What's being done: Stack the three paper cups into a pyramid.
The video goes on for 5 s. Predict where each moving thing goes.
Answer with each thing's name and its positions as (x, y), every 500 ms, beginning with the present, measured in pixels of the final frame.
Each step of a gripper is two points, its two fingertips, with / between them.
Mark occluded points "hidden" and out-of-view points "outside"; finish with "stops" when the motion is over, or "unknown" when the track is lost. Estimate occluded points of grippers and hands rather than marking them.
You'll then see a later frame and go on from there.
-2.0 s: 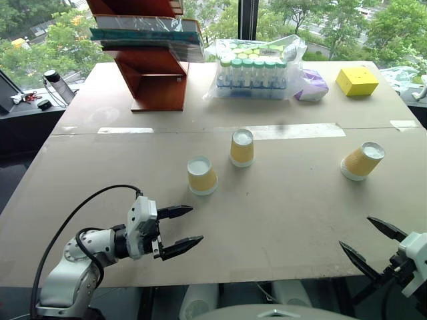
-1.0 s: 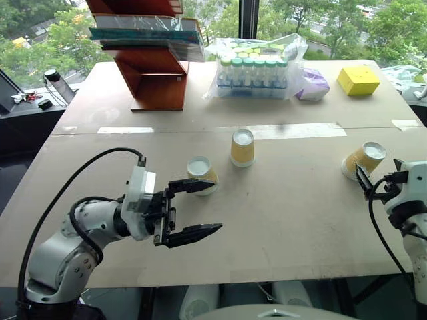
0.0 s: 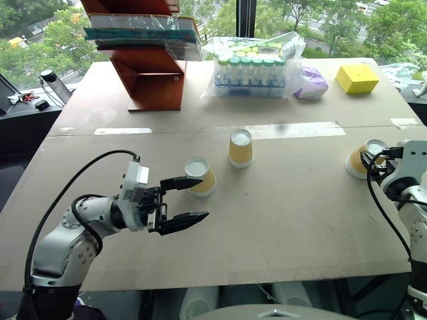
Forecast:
yellow paper cup: (366, 159) (279, 193) (264, 189) stops
yellow paper cup: (202, 176) (202, 176) (202, 176) (202, 176) (202, 176) (204, 177) (215, 183) (228, 183) (230, 184) (234, 190) (230, 190)
left gripper: (204, 180)/(209, 213) (186, 197)/(190, 231) (186, 195)/(191, 229) (181, 184)/(190, 211) (181, 164)/(194, 186) (203, 156)/(215, 176) (213, 163)/(224, 185) (226, 162)/(236, 186) (230, 163)/(239, 187) (236, 169)/(246, 201) (224, 144)/(227, 169)
right gripper: (361, 152)/(384, 149) (274, 194)/(290, 175) (260, 191)/(275, 171) (270, 198)/(284, 168) (287, 212)/(303, 174) (295, 227)/(313, 186) (297, 226)/(317, 187) stops

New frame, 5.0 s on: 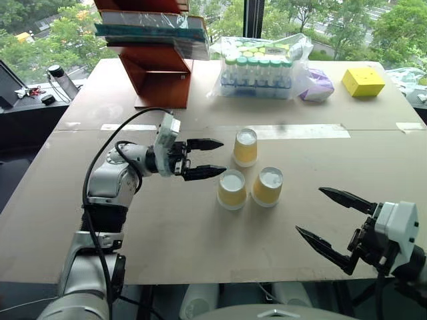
yellow paper cup: (242, 148) (242, 148) (242, 148) (242, 148) (242, 148) (243, 148) (245, 147) (246, 145) (251, 152) (256, 159) (254, 160)
left gripper: (224, 144)/(227, 169) (221, 145)/(225, 161) (215, 165)/(216, 166) (215, 189)/(216, 190) (226, 191)/(228, 193) (231, 174)/(235, 180) (238, 153)/(244, 164) (244, 137)/(252, 149) (246, 141)/(254, 156) (249, 145)/(257, 164) (246, 140)/(249, 166)
right gripper: (296, 226)/(318, 188) (296, 227)/(319, 190) (294, 227)/(319, 190) (294, 225)/(318, 188) (296, 227)/(319, 190) (297, 227)/(322, 191) (299, 227)/(323, 192) (300, 226)/(326, 191) (299, 227)/(325, 191) stops

